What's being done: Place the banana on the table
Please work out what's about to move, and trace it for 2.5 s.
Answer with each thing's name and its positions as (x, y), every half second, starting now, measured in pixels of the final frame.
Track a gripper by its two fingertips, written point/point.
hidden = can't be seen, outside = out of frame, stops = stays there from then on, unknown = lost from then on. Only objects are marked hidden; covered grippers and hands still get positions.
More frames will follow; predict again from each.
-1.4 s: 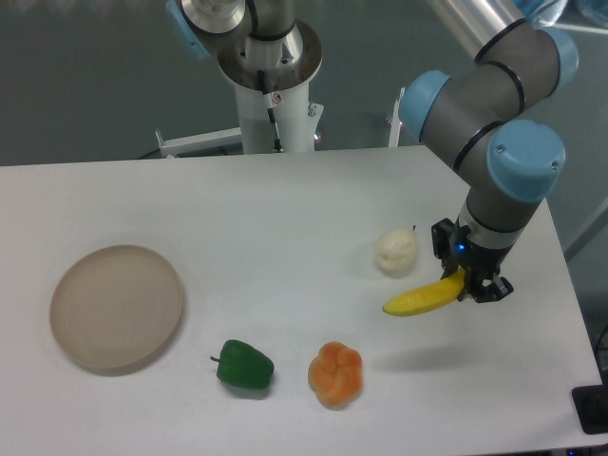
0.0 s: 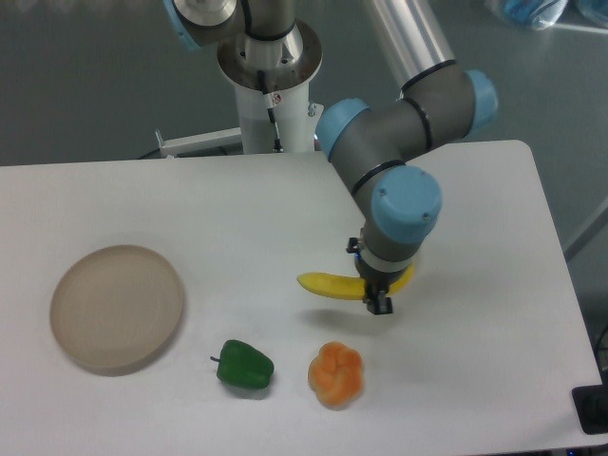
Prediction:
yellow banana: (356, 284) (335, 287) (321, 290) stops
black robot gripper: (379, 311)/(371, 279) (347, 316)/(348, 285) (329, 319)/(334, 288) (343, 324)/(346, 287) (375, 333)/(371, 284) (396, 338)/(388, 282)

